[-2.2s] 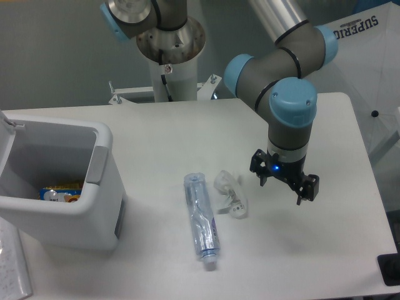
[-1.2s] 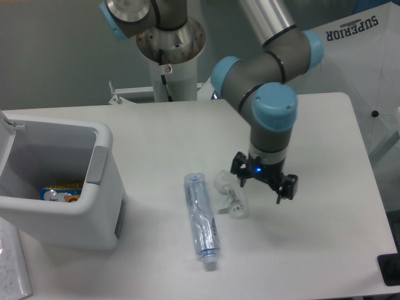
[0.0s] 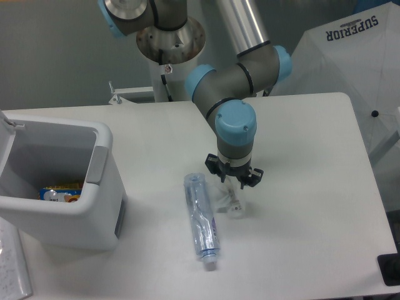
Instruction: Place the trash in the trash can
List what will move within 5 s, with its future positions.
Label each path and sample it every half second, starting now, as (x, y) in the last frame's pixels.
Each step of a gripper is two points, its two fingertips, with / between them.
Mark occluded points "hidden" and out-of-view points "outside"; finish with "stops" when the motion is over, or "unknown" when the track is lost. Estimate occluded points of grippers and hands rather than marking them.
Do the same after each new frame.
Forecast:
crumpled white plastic wrapper: (230, 196) (228, 198) (236, 211) (227, 215) (163, 190) (99, 165) (73, 161) (71, 174) (76, 188) stops
gripper: (242, 185)/(228, 180) (238, 184)/(238, 184) (255, 190)/(255, 190) (246, 200)/(246, 200) (199, 172)/(199, 172) (116, 145)/(116, 145) (77, 130)/(75, 129) (85, 139)/(42, 118) (166, 174)/(117, 161) (236, 221)/(194, 221) (242, 239)/(203, 244)

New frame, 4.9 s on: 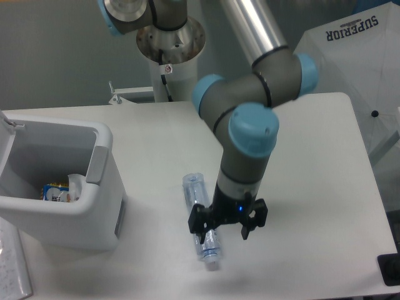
clear plastic bottle: (202, 220) (202, 220) (202, 220) hidden hidden (206, 222) (203, 229) (199, 236) (185, 242) (154, 225) (117, 194)
gripper: (244, 237)/(204, 241) (237, 241)/(199, 245) (239, 255)/(202, 259) (231, 258)/(195, 262) (231, 262)/(196, 266) (219, 261)/(202, 263) (215, 261)/(205, 262) (217, 266)/(205, 267) (197, 294)/(183, 294) (151, 255)/(132, 250) (101, 223)/(81, 213)

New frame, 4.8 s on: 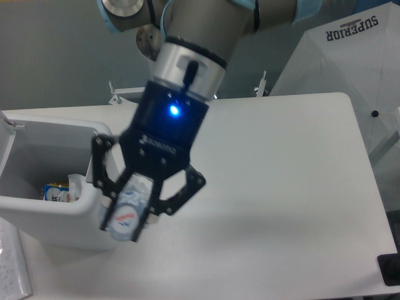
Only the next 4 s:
clear plastic bottle: (134, 201) (96, 186) (58, 171) (30, 163) (40, 164) (36, 170) (37, 184) (38, 191) (38, 191)
gripper: (128, 233)/(108, 226) (61, 199)/(41, 187) (7, 165)/outside (1, 184)/outside (2, 191)/outside (33, 194)/outside (182, 209)/(128, 182) (259, 227)/(211, 214) (283, 220)/(240, 209)

